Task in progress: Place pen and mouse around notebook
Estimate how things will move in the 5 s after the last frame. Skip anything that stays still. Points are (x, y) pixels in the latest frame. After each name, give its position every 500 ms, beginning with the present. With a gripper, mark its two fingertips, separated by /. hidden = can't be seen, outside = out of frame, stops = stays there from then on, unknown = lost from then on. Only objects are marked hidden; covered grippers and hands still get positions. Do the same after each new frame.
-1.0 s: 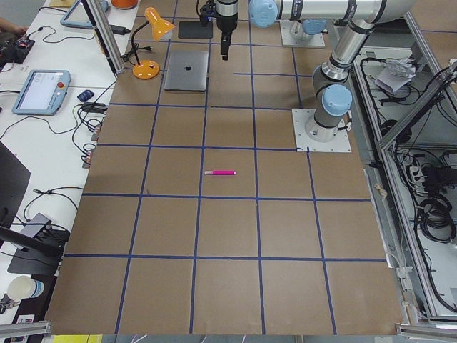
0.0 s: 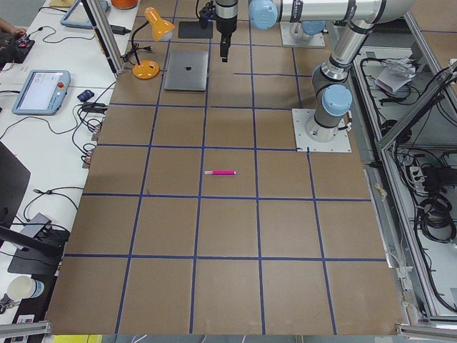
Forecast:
white computer mouse: hidden hidden hidden (228, 7) (228, 7) (228, 7) (228, 7) (221, 9) (209, 13) (197, 18) (193, 24)
robot's left gripper: (225, 62)/(228, 47) (222, 68)/(225, 53) (223, 92)/(222, 75) (228, 135)/(226, 116) (225, 163)/(224, 144) (223, 176)/(221, 158) (214, 177)/(213, 160) (214, 177)/(213, 162) (213, 175)/(213, 168) (213, 175)/(214, 169) (216, 176)/(216, 172)
robot's right gripper: outside outside outside outside (229, 8)/outside (229, 12)/(230, 4) (229, 12)/(230, 6) (224, 8)/(224, 3) (208, 7)/(208, 2) (196, 21)/(197, 16) (195, 29)/(195, 24)

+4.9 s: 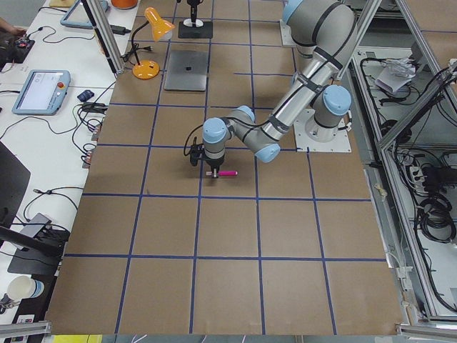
pink pen: (222, 174) (223, 168) (216, 148) (214, 126) (213, 104) (214, 89) (216, 81) (219, 73) stops
robot's left gripper: (215, 175)/(215, 172) (217, 172)/(217, 169) (210, 153)/(209, 150) (208, 131)/(206, 129) (210, 106)/(207, 104) (217, 89)/(214, 88) (220, 81)/(217, 80) (221, 78)/(218, 77) (221, 76)/(215, 74) (218, 78)/(204, 70) (208, 86)/(198, 74)
robot's right gripper: (195, 27)/(195, 22) (195, 31)/(196, 25) (196, 31)/(197, 23) (196, 20)/(198, 11) (201, 1)/outside outside stops

